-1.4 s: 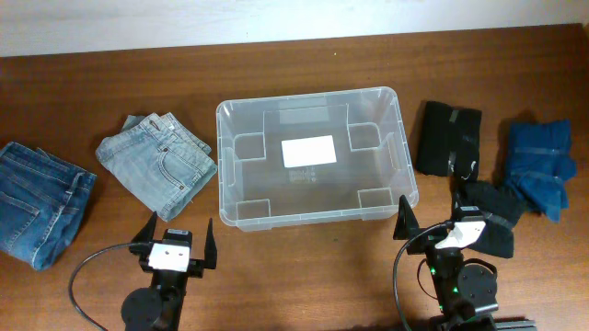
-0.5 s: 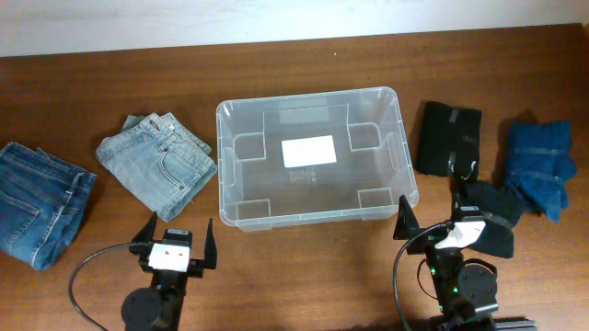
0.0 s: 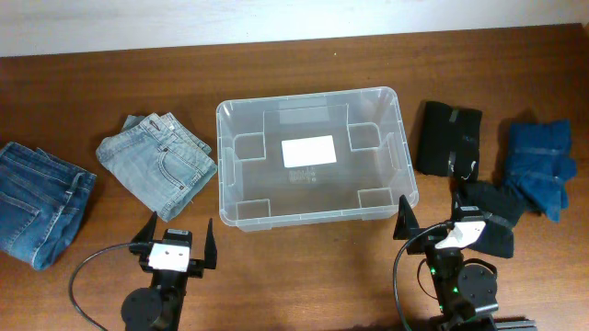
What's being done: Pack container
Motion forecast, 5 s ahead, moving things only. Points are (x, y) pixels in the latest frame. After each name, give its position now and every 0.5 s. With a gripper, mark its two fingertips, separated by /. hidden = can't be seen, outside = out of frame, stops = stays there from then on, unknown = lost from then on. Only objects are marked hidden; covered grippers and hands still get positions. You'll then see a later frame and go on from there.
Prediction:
right gripper: (403, 196)/(457, 191) (403, 196)/(457, 191) (403, 196)/(457, 191) (403, 196)/(457, 191) (418, 193)/(474, 189) (440, 158)/(498, 156) (476, 114)/(520, 130) (497, 110)/(530, 142) (486, 124)/(510, 152) (463, 128)/(476, 155) (461, 136)/(465, 149)

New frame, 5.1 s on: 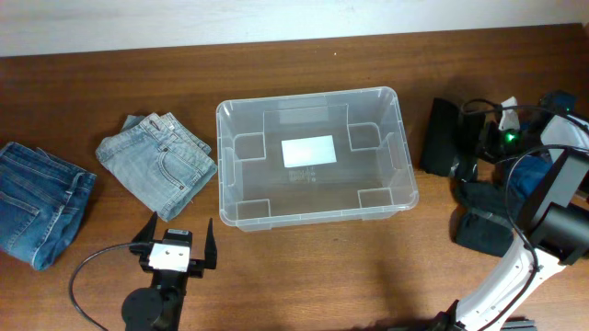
flat black folded garment: (452, 140) (409, 122) (366, 104) (311, 113) (267, 151) (268, 166) (267, 172) (270, 175) stops
right gripper: (461, 138)/(464, 147) (418, 120)/(420, 129) (374, 101)/(376, 110) (315, 109)/(317, 118) (266, 146)/(269, 154) (267, 161)/(270, 169) (266, 166)/(269, 174) (263, 163)/(275, 180) (262, 157)/(284, 186) (266, 157)/(287, 186) (271, 154)/(292, 183)

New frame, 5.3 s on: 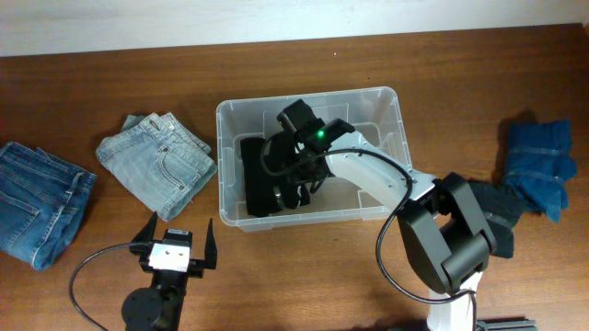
teal blue taped garment: (538, 167) (538, 167) (538, 167) (538, 167) (538, 167) (538, 164) (492, 136) (435, 103) (369, 107) (331, 132) (322, 150)
right gripper: (274, 153)/(295, 182) (382, 133)/(405, 166) (491, 114)/(516, 150) outside (543, 154)/(550, 173) (544, 160)/(549, 170) (496, 133)/(499, 141) (435, 97)/(438, 107) (368, 94)/(370, 104) (329, 117)/(333, 125) (319, 135)/(324, 143)

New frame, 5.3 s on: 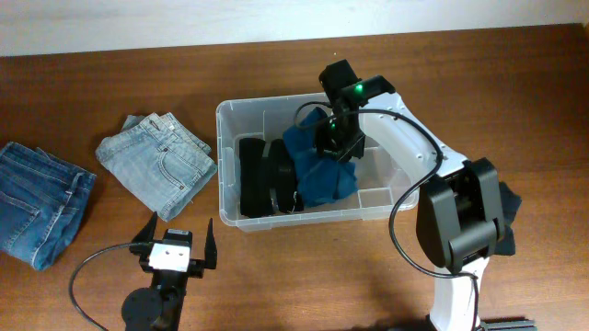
small dark taped garment bundle: (485, 217) (485, 217) (485, 217) (485, 217) (485, 217) (485, 217) (485, 217) (485, 213) (480, 194) (477, 179) (477, 179)
right gripper: (317, 144)/(322, 152) (308, 142)/(345, 155) (376, 89)/(417, 115) (505, 97)/(547, 126) (533, 132)/(572, 162) (507, 177)/(526, 217) (492, 195)/(499, 224) (486, 205)/(489, 219) (476, 184)/(482, 196) (483, 162)/(498, 183) (506, 164)/(530, 198)

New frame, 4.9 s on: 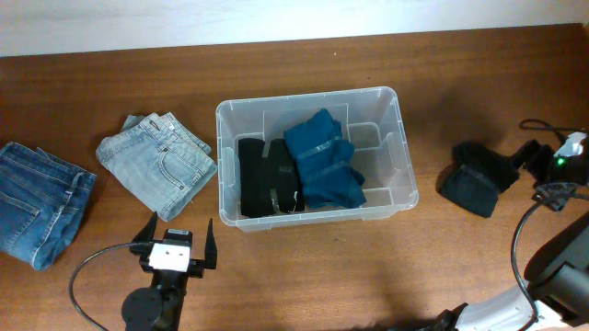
small dark taped garment bundle: (477, 179) (477, 179) (477, 179) (475, 179) (492, 150) (509, 121) (411, 120) (387, 127) (360, 149) (364, 155) (364, 159)
right gripper: (508, 163)/(534, 198) (491, 171)/(508, 197) (487, 176)/(497, 191) (483, 179)/(488, 188) (500, 148)/(503, 157) (517, 117)/(519, 126) (416, 117)/(418, 127) (387, 121)/(390, 131) (357, 132)/(363, 140) (348, 129)/(373, 149) (342, 135)/(371, 159)

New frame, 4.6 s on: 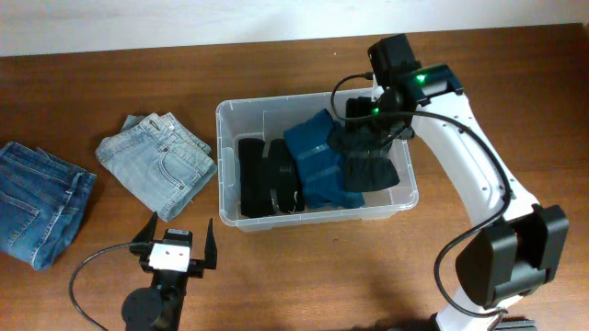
right gripper: (346, 129)/(375, 151) (341, 136)/(370, 162) (349, 138)/(378, 165) (404, 115)/(439, 141) (460, 92)/(500, 117) (524, 103)/(560, 131) (549, 108)/(584, 136) stops

